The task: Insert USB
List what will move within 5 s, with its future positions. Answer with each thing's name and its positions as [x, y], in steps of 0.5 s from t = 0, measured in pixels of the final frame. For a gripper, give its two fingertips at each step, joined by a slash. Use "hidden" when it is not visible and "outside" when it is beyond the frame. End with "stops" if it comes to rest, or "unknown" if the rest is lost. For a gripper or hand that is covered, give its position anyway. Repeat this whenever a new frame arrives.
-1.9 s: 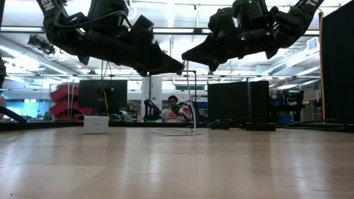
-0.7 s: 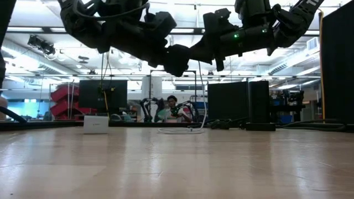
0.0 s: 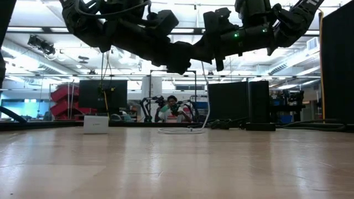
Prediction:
white USB cable: [190, 111] [191, 111] [191, 111] [194, 109] [197, 107] stops
robot's left gripper: [186, 63]/[190, 64] [186, 64]/[190, 66] [187, 67]/[188, 67] [189, 67]/[190, 67] [200, 55]/[200, 54] [200, 51]/[199, 50] [202, 44]/[201, 43] [203, 40]/[202, 39] [201, 54]/[201, 50] [196, 70]/[198, 67] [195, 68]/[197, 66]
robot's right gripper: [183, 54]/[183, 54] [182, 53]/[182, 53] [182, 53]/[182, 53] [190, 52]/[190, 54] [204, 49]/[197, 55] [199, 31]/[194, 36] [199, 30]/[194, 33] [196, 31]/[195, 31] [192, 40]/[192, 40] [189, 46]/[189, 46] [189, 48]/[189, 48]

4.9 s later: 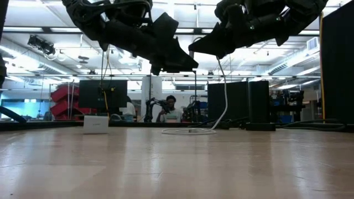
white USB cable: [199, 108] [199, 108] [200, 108] [200, 108] [200, 108] [199, 107] [191, 108] stops
robot's left gripper: [195, 68]/[197, 66] [196, 67]/[196, 67] [196, 69]/[196, 69] [195, 71]/[195, 71] [195, 71]/[195, 71] [198, 66]/[198, 66] [197, 69]/[197, 69] [196, 71]/[196, 71] stops
robot's right gripper: [189, 48]/[189, 48] [190, 49]/[190, 49] [192, 49]/[191, 52] [183, 57]/[182, 60] [191, 50]/[190, 54] [197, 49]/[196, 53] [186, 50]/[185, 54] [186, 55]/[185, 56] [187, 66]/[186, 66] [187, 60]/[186, 62] [184, 57]/[183, 59]

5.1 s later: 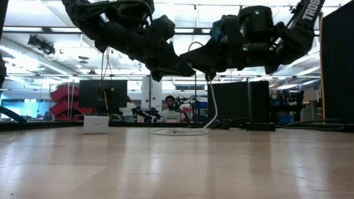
white USB cable: [191, 109] [185, 109] [185, 109] [186, 109] [191, 108] [201, 107] [202, 107] [202, 107] [205, 104] [209, 102] [210, 104]
white USB wall charger: [96, 125] [96, 125] [96, 125] [96, 125] [96, 125] [96, 125] [97, 125] [97, 125] [137, 100] [195, 66] [203, 65]
robot's left gripper: [194, 74]/[194, 74] [194, 74]/[194, 74] [195, 73]/[195, 73] [194, 73]/[194, 72] [163, 67]/[163, 65] [116, 90]/[115, 86] [99, 118]/[97, 116] [98, 131]/[95, 133] [150, 115]/[150, 115] [202, 68]/[203, 67] [210, 67]/[211, 66]
robot's right gripper: [180, 58]/[179, 60] [181, 59]/[181, 61] [184, 58]/[183, 60] [183, 58]/[183, 59] [194, 45]/[194, 45] [202, 47]/[202, 47] [203, 47]/[203, 47] [203, 48]/[203, 48] [204, 33]/[204, 33] [201, 32]/[201, 32] [200, 42]/[200, 42]

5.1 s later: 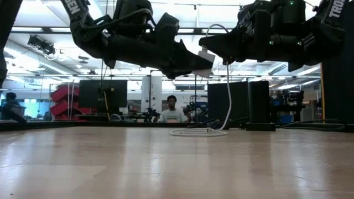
white USB wall charger: [204, 64] [204, 62] [194, 55] [201, 59] [203, 62] [202, 62] [203, 59] [203, 55] [203, 52] [202, 52] [202, 48]
robot's left gripper: [211, 66]/[211, 65] [210, 64]/[212, 62] [201, 57]/[202, 55] [211, 58]/[212, 56] [211, 63]/[212, 61] [209, 62]/[210, 60] [212, 55]/[213, 53] [210, 50]/[211, 48] [210, 47]/[210, 45] [210, 48]/[210, 46] [210, 46]/[211, 43]
robot's right gripper: [200, 42]/[200, 42] [199, 42]/[199, 42] [202, 31]/[202, 31] [200, 35]/[200, 35] [199, 42]/[199, 42] [201, 42]/[201, 42] [200, 39]/[200, 39] [200, 41]/[200, 41] [200, 47]/[200, 47] [201, 39]/[200, 41] [202, 27]/[200, 33]

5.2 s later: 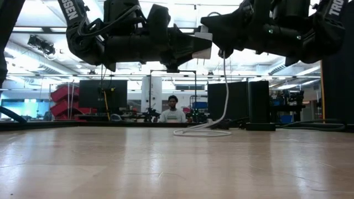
white USB cable: [210, 101] [205, 102] [204, 104] [204, 103] [205, 102] [207, 102] [209, 103] [211, 103] [214, 103] [216, 104] [216, 104]
white USB wall charger: [202, 46] [202, 52] [202, 56] [202, 51] [202, 48] [202, 50] [201, 52] [201, 53] [202, 55] [204, 56] [204, 58]
robot's left gripper: [210, 47]/[211, 44] [210, 54]/[211, 51] [209, 58]/[210, 56] [212, 47]/[212, 44] [208, 43]/[209, 40] [209, 45]/[210, 42] [209, 51]/[210, 49] [209, 55]/[210, 53] [209, 57]/[210, 54] [211, 57]/[212, 55] [211, 59]/[212, 56]
robot's right gripper: [200, 22]/[198, 28] [191, 28]/[191, 30] [190, 37]/[190, 37] [191, 34]/[191, 34] [191, 35]/[191, 35] [197, 17]/[194, 24] [196, 23]/[194, 29] [195, 31]/[194, 35] [209, 23]/[206, 29] [203, 33]/[202, 35] [203, 39]/[203, 39]

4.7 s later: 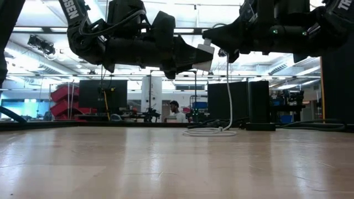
white USB wall charger: [204, 57] [204, 59] [204, 61] [205, 62] [206, 64] [202, 67] [202, 66] [203, 55] [204, 46] [204, 48] [203, 52]
robot's left gripper: [211, 58]/[212, 56] [211, 59]/[212, 56] [211, 60]/[212, 57] [210, 60]/[211, 57] [212, 62]/[213, 59] [207, 65]/[208, 62] [207, 64]/[209, 62] [210, 62]/[211, 59] [210, 43]/[211, 40] [210, 46]/[211, 42] [210, 54]/[211, 51]
robot's right gripper: [203, 36]/[203, 36] [204, 39]/[203, 39] [204, 43]/[204, 43] [205, 46]/[205, 46] [206, 49]/[206, 49] [206, 53]/[206, 53] [206, 53]/[206, 53] [206, 50]/[206, 50] [204, 33]/[203, 35] [204, 32]/[203, 35] [203, 37]/[202, 39]

